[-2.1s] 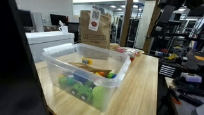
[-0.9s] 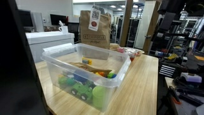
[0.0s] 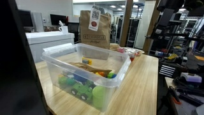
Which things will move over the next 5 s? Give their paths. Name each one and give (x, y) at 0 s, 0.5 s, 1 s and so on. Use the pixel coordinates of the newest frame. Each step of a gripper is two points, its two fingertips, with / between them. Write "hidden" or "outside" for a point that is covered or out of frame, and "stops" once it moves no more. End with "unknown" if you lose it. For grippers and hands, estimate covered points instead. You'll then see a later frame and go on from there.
red and clear plastic wrapper: (128, 53) (128, 53) (128, 53) (128, 53) (128, 53) (128, 53) (129, 53) (129, 54) (131, 54) (134, 47) (128, 32)
gripper: (152, 39)/(154, 40) (146, 38)/(146, 39) (141, 39)/(139, 40) (137, 42)/(133, 44) (134, 48)/(130, 50) (130, 50)/(126, 53) (130, 54)/(126, 57) (128, 56)/(127, 59) (129, 57)/(129, 57) (134, 50)/(134, 51) (132, 29)/(132, 30)

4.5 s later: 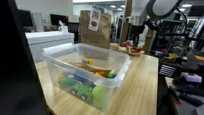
red and clear plastic wrapper: (134, 46) (127, 31) (121, 16) (115, 3) (108, 4) (102, 5) (100, 6) (98, 8) hidden hidden hidden
gripper: (134, 49)/(134, 50) (131, 28)/(131, 28) (124, 8)/(124, 8) (112, 0)/(111, 1) (104, 1)/(104, 1) (99, 3)/(99, 2) (97, 2)/(97, 2) (99, 11)/(99, 11) (101, 18)/(101, 18) (105, 15)/(103, 13) (113, 9)/(109, 6)

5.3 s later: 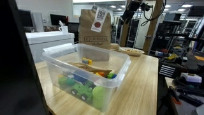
oval paper food bowl: (132, 51) (132, 51) (132, 51) (132, 51) (132, 51) (132, 51) (131, 51) (131, 50) (130, 41) (128, 29) (126, 21)
gripper: (126, 24)/(122, 24) (133, 32)/(129, 35) (136, 39)/(132, 44) (132, 43)/(128, 48) (129, 46)/(126, 52) (127, 49)/(125, 53) (124, 51)/(124, 52) (124, 48)/(124, 49) (124, 39)/(124, 40) (122, 27)/(122, 27) (120, 20)/(120, 20)

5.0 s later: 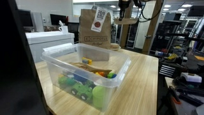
oval paper food bowl: (126, 21) (120, 12) (112, 7) (106, 5) (101, 3) (93, 3) (88, 3) (99, 6) (105, 11) hidden hidden
brown Chipotle paper bag: (95, 35) (95, 35) (95, 35) (95, 35) (95, 35) (95, 35) (94, 35) (97, 35) (101, 35) stops
gripper: (120, 20)/(120, 20) (116, 10)/(116, 11) (109, 4)/(109, 5) outside outside outside outside outside (107, 1)/(107, 1) (109, 12)/(108, 11) (113, 7)/(111, 2)

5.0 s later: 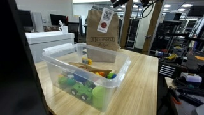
gripper: (113, 7)/(111, 2) outside (131, 7)/(125, 5) (135, 23)/(128, 22) (136, 28)/(130, 29) (136, 28)/(131, 30) (136, 28)/(133, 32) (136, 33)/(136, 39) (135, 35)/(135, 40) (131, 35)/(130, 41) (127, 38)/(127, 44)

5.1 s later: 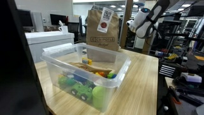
brown paper napkins: (114, 47) (114, 47) (114, 47) (114, 47) (114, 47) (114, 46) (114, 44) hidden hidden hidden (120, 22)
gripper: (127, 38)/(127, 44) (122, 40)/(122, 46) (117, 43)/(118, 49) (116, 46)/(119, 51) (116, 47)/(119, 51) (118, 49)/(119, 50) (119, 43)/(119, 44) (119, 35)/(119, 35) (118, 30)/(119, 30) (120, 28)/(120, 28) (122, 22)/(122, 23)

